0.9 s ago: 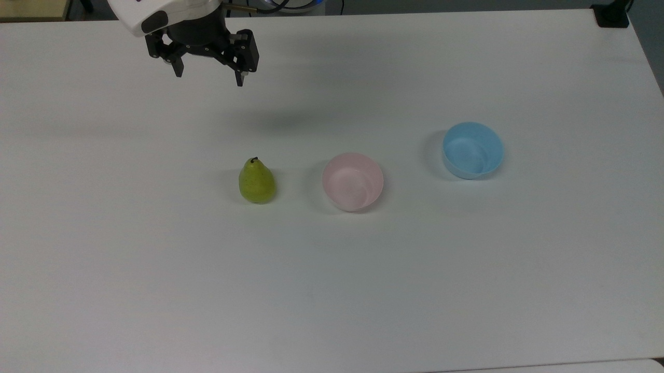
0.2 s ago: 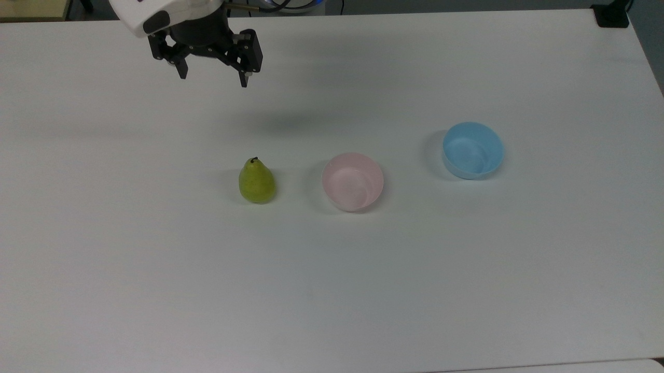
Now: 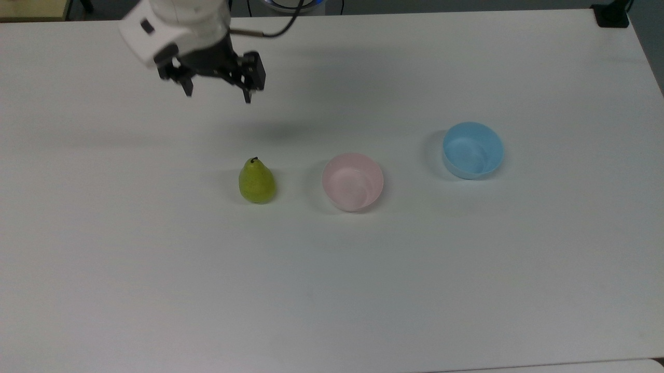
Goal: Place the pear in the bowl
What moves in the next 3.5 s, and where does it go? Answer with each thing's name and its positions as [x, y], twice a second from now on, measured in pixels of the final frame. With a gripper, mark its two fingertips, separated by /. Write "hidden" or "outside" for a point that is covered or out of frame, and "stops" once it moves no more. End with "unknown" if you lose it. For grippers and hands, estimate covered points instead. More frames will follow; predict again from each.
green pear: [257, 182] [257, 182] [257, 182] [249, 181] [303, 173] [357, 171] [356, 184] [357, 189]
gripper: [194, 92]/[246, 98] [228, 161]/[275, 160] [238, 187]/[282, 184] [233, 187]/[266, 186] [256, 175]/[292, 174] [342, 174]/[377, 171] [341, 184]/[375, 181] [336, 184]/[382, 180]

